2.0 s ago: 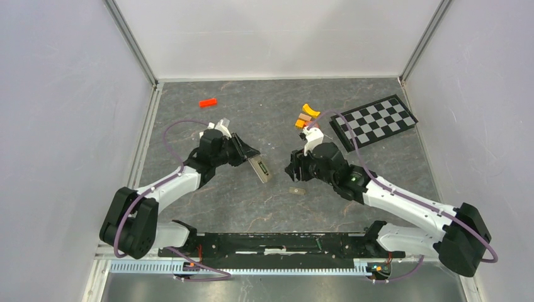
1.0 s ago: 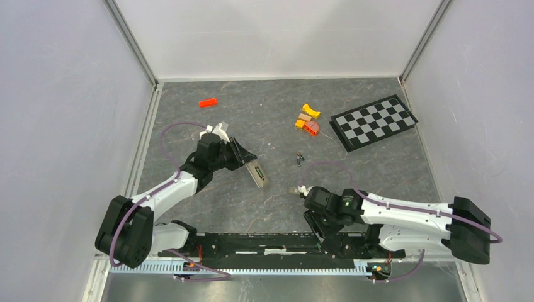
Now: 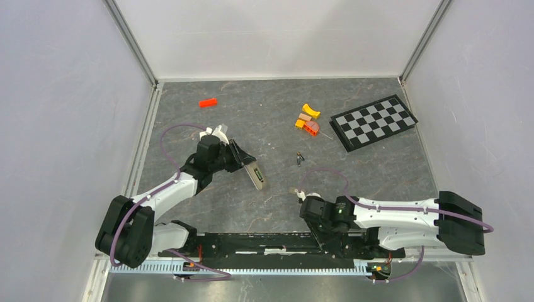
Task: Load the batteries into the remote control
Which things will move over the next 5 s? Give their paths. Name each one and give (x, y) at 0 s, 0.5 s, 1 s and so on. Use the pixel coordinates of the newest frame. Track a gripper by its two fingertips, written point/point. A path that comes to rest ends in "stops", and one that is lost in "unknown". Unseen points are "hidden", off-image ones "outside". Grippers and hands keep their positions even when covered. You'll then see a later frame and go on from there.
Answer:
robot's right gripper: (317, 245)/(320, 243) (318, 244)/(318, 244) (299, 208)/(299, 208) (286, 186)/(286, 186) (290, 173)/(290, 173) (318, 181)/(318, 181) (324, 187)/(324, 187) (322, 176)/(331, 181) (320, 181)/(328, 168) (321, 189)/(322, 177) (320, 187)/(320, 183)

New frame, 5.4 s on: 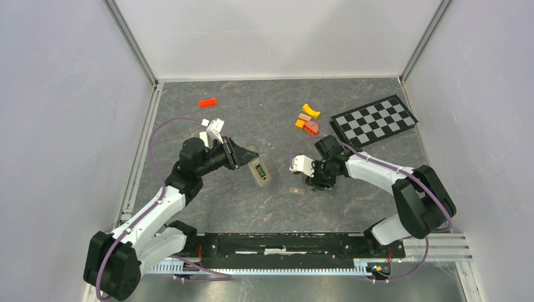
beige remote control: (259, 169) (260, 169) (262, 169) (266, 171) (273, 170) (281, 169) (289, 167) (290, 166) stops
robot's left gripper: (255, 154)/(258, 154) (255, 154)/(258, 154) (258, 154)/(260, 153) (261, 155)/(264, 154) (276, 156)/(278, 154) (285, 154)/(287, 153) (289, 153)/(290, 152) stops
robot's right gripper: (319, 188)/(319, 179) (315, 188)/(315, 184) (316, 180)/(318, 175) (316, 174)/(316, 174) (314, 174)/(314, 174) (302, 166)/(302, 166) (295, 168)/(295, 168) (293, 169)/(294, 168) (293, 164)/(297, 162) stops

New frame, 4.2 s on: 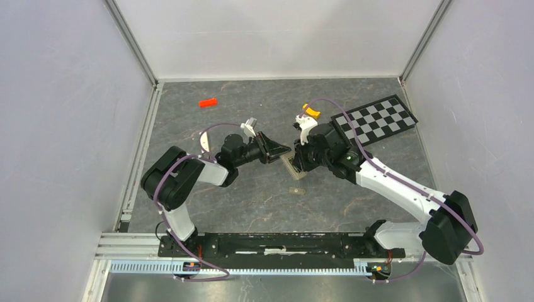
beige remote control: (293, 164) (293, 164) (294, 164) (291, 155) (290, 143) (289, 142) (289, 141) (288, 141) (286, 144) (285, 148) (283, 151)
robot's left gripper: (290, 151)/(291, 149) (290, 151)/(291, 149) (290, 150)/(291, 148) (289, 142)/(289, 139) (287, 132)/(286, 129) (286, 131)/(285, 127) (286, 131)/(285, 127) (285, 131)/(284, 128) (283, 131)/(283, 129) (283, 136)/(284, 134) (282, 138)/(283, 137)
robot's right gripper: (293, 162)/(295, 161) (294, 163)/(294, 163) (292, 162)/(295, 160) (296, 148)/(311, 146) (301, 141)/(308, 144) (297, 142)/(301, 145) (294, 144)/(297, 146) (292, 145)/(295, 148) (291, 148)/(294, 151) (291, 152)/(300, 157) (289, 155)/(295, 157)

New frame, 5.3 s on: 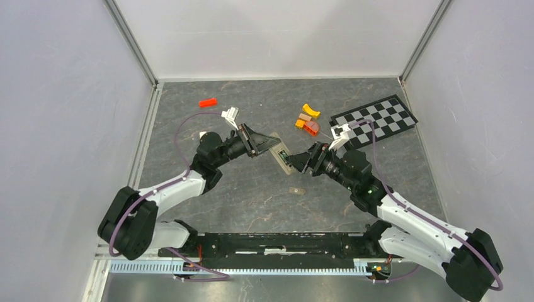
beige remote control: (281, 154) (273, 173) (270, 176) (267, 177) (264, 180) stops
small beige battery cover: (297, 191) (297, 191) (297, 191) (297, 191) (297, 191) (297, 191) (297, 190) (294, 186) (289, 180) (287, 168) (287, 156)
robot's left gripper: (279, 141)/(280, 140) (268, 161)/(270, 160) (266, 165)/(268, 163) (258, 170)/(266, 163) (245, 180)/(259, 167) (236, 180)/(251, 169) (246, 177)/(260, 170) (271, 179)/(280, 176) (281, 178)/(285, 176) (287, 167)/(287, 167) (286, 144)/(286, 144)
robot's right gripper: (287, 157)/(298, 156) (291, 166)/(306, 162) (306, 185)/(313, 183) (307, 189)/(314, 187) (303, 189)/(310, 188) (304, 190)/(307, 189) (306, 188)/(306, 188) (297, 176)/(297, 176) (293, 173)/(293, 173) (290, 165)/(302, 166) (295, 147)/(302, 154)

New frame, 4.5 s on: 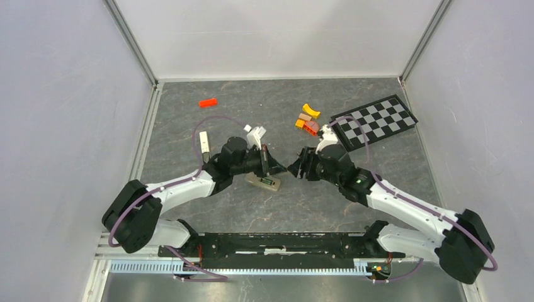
small beige battery cover: (287, 169) (287, 157) (288, 145) (287, 140) (286, 141) (287, 142) (287, 142) (292, 142) (293, 145) (290, 152) (288, 160)
robot's left gripper: (286, 169)/(286, 169) (286, 145)/(286, 145) (286, 140)/(286, 140) (286, 143)/(286, 143) (286, 141)/(286, 141) (285, 142)/(285, 142) (285, 136)/(287, 150) (277, 137)/(288, 162) (280, 143)/(289, 141) (290, 147)/(291, 146) (287, 155)/(287, 155)
robot's right gripper: (289, 167)/(301, 167) (295, 147)/(302, 154) (293, 136)/(296, 145) (292, 135)/(293, 140) (292, 136)/(294, 145) (292, 137)/(293, 143) (292, 137)/(292, 137) (301, 137)/(301, 137) (300, 138)/(300, 138) (298, 141)/(298, 141) (298, 145)/(304, 149)

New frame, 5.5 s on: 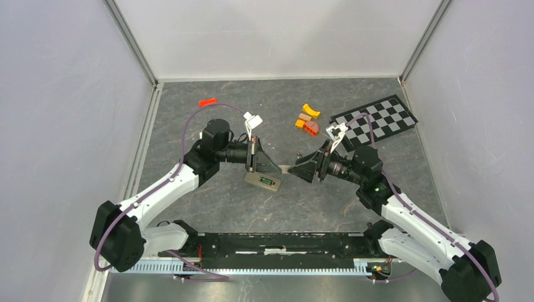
small beige battery cover: (285, 169) (285, 172) (283, 172) (279, 175) (275, 178) (268, 181) stops
robot's left gripper: (281, 171)/(281, 171) (281, 174)/(281, 174) (272, 168)/(280, 168) (238, 171)/(255, 166) (237, 173)/(251, 168) stops
robot's right gripper: (289, 169)/(295, 162) (287, 172)/(288, 171) (288, 172)/(288, 172) (287, 187)/(287, 187) (272, 177)/(272, 177) (273, 181)/(273, 181) (272, 180)/(272, 180) (271, 181)/(271, 181) (268, 179)/(272, 182) (273, 180)/(275, 182) (271, 182)/(271, 182)

